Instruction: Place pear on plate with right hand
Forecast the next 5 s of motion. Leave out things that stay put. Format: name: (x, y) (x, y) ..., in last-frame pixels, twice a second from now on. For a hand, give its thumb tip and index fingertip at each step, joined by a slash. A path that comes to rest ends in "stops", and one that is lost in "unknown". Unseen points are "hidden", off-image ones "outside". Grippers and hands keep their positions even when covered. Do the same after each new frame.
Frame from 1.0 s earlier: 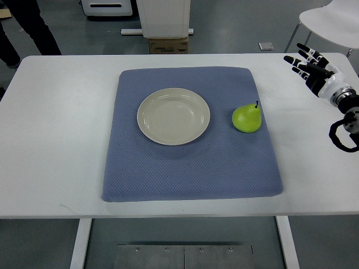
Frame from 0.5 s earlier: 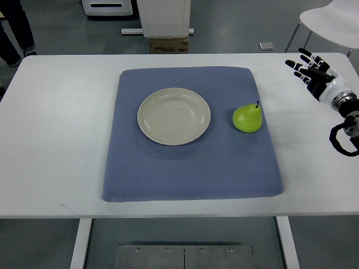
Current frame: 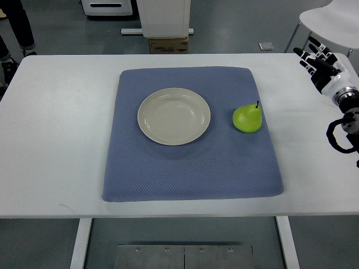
green pear: (247, 118) (247, 118) (247, 118) (247, 118) (247, 118) (247, 118) (247, 118) (247, 118) (247, 118) (247, 101) (242, 79)
five-fingered robot hand: (294, 49)/(309, 38) (294, 71)/(304, 49) (292, 93)/(298, 61) (282, 113)/(286, 78) (257, 128)/(262, 91) (252, 130)/(257, 95) (247, 133)/(251, 99) (242, 135)/(246, 102) (240, 132)/(243, 103) (239, 115)/(242, 86) (233, 94)/(236, 64)

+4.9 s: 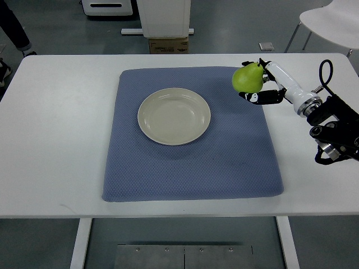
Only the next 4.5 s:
green pear: (248, 78) (220, 80) (163, 97) (167, 105) (167, 111) (162, 119) (164, 118) stops
five-fingered robot hand: (239, 94)/(242, 64) (212, 96)/(214, 65) (157, 114)/(155, 83) (160, 121)/(159, 90) (162, 126)/(162, 95) (168, 124)/(166, 88) (186, 98)/(190, 59) (214, 90)/(227, 55) (240, 80)/(260, 50) (261, 67)/(284, 49)

